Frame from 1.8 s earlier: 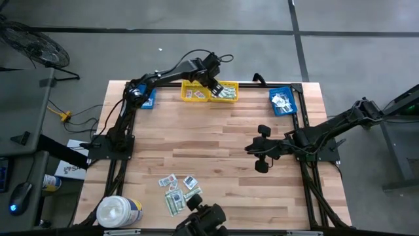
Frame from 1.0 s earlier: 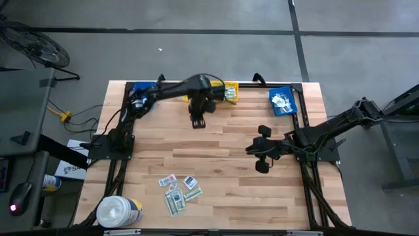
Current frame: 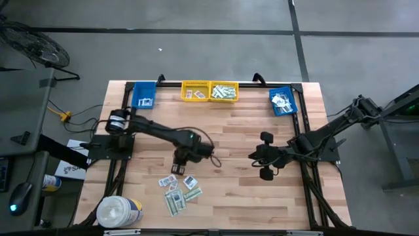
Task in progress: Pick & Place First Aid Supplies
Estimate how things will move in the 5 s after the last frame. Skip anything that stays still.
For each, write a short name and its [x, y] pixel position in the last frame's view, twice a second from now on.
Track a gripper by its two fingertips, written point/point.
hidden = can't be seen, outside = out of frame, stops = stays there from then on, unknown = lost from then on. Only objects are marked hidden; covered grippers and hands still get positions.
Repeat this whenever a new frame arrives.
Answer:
blue and white wipe packet: [190, 182] [190, 182] [190, 182] [190, 182] [190, 182] [190, 182] [190, 182] [190, 182] [190, 181] [203, 176] hidden
robot's left gripper: [180, 158]/[179, 161] [184, 166]/[183, 169] [185, 166]/[184, 170] [189, 171]/[187, 174] [191, 173]/[189, 176] [191, 174]/[189, 177] [191, 174]/[190, 177] [190, 174]/[188, 177] [189, 175]/[189, 175] [203, 164]/[203, 164] [220, 145]/[220, 145]

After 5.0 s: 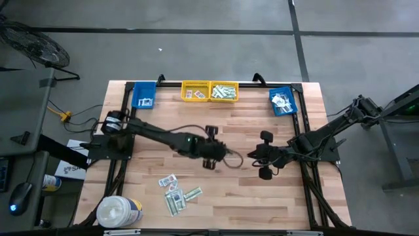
blue and white wipe packet: hidden [232, 130] [231, 125] [221, 114] [220, 114] [219, 114] [220, 114] [226, 111] [234, 106] hidden hidden
robot's left gripper: [220, 145]/[220, 145] [227, 123]/[227, 123] [226, 117]/[226, 117] [215, 108]/[215, 108] [212, 107]/[212, 107] [214, 109]/[214, 109] [216, 110]/[216, 110] [211, 106]/[214, 112] [195, 107]/[199, 113] [194, 120]/[196, 124] [196, 123]/[197, 128]
robot's right gripper: [248, 157]/[248, 156] [246, 139]/[246, 138] [239, 134]/[239, 133] [233, 125]/[234, 124] [223, 123]/[227, 117] [220, 119]/[224, 113] [221, 116]/[222, 116] [223, 116]/[223, 115] [245, 104]/[245, 104] [267, 102]/[267, 102] [274, 100]/[274, 100]

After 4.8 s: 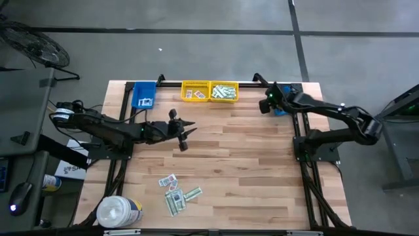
robot's left gripper: [195, 123]/[197, 128] [196, 124]/[198, 129] [196, 124]/[198, 129] [194, 128]/[195, 133] [187, 136]/[188, 140] [174, 152]/[175, 156] [166, 163]/[166, 168] [164, 168]/[165, 172] [172, 169]/[172, 174] [174, 169]/[173, 174] [175, 167]/[174, 172]
robot's right gripper: [274, 100]/[274, 100] [278, 99]/[278, 99] [279, 100]/[283, 99] [278, 98]/[285, 96] [268, 93]/[274, 90] [247, 113]/[250, 109] [240, 128]/[242, 123] [238, 134]/[241, 128] [238, 137]/[240, 131] stops

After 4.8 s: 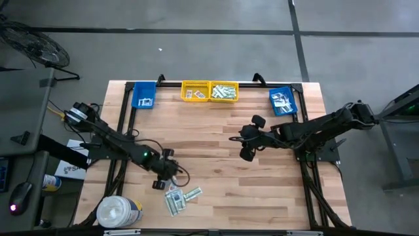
small red and white sachet: [171, 178] [173, 177] [175, 175] [177, 174] [177, 174] hidden hidden [198, 116] [194, 89] [192, 84] [191, 86]
robot's left gripper: [174, 170]/[173, 175] [176, 161]/[175, 166] [175, 166]/[174, 171] [175, 168]/[174, 170] [177, 168]/[177, 168] [188, 160]/[188, 160] [192, 140]/[192, 140] [195, 109]/[195, 109] [191, 86]/[191, 86] [189, 80]/[189, 80] [190, 83]/[190, 83]

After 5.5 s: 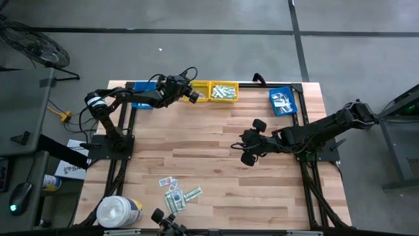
small red and white sachet: [165, 182] [165, 182] [165, 182] [165, 182] [165, 182] [165, 181] [166, 181] [167, 180] [175, 176] [180, 173] hidden
robot's left gripper: [189, 83]/[191, 84] [191, 90]/[194, 93] [179, 118]/[180, 123] [167, 151]/[167, 156] [162, 168]/[162, 173] [160, 176]/[161, 181] [160, 177]/[161, 181] [160, 178]/[160, 179] [163, 177]/[163, 177] [182, 158]/[182, 158] [194, 129]/[194, 129]

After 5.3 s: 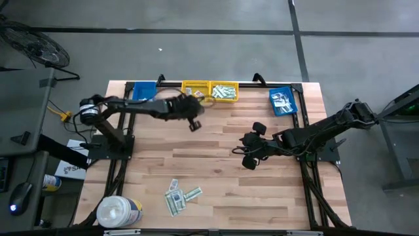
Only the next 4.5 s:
robot's left gripper: [197, 112]/[197, 112] [192, 90]/[192, 90] [190, 89]/[190, 89] [189, 88]/[191, 90] [191, 87]/[194, 90] [192, 101]/[194, 105] [185, 125]/[187, 130] [181, 143]/[182, 147] [179, 149]/[181, 153] [176, 162]/[177, 167]
robot's right gripper: [237, 147]/[239, 141] [237, 147]/[239, 141] [237, 146]/[239, 140] [237, 146]/[239, 140] [242, 141]/[245, 135] [251, 132]/[252, 126] [256, 131]/[257, 126] [256, 139]/[256, 134] [258, 139]/[258, 134] [261, 135]/[261, 130]

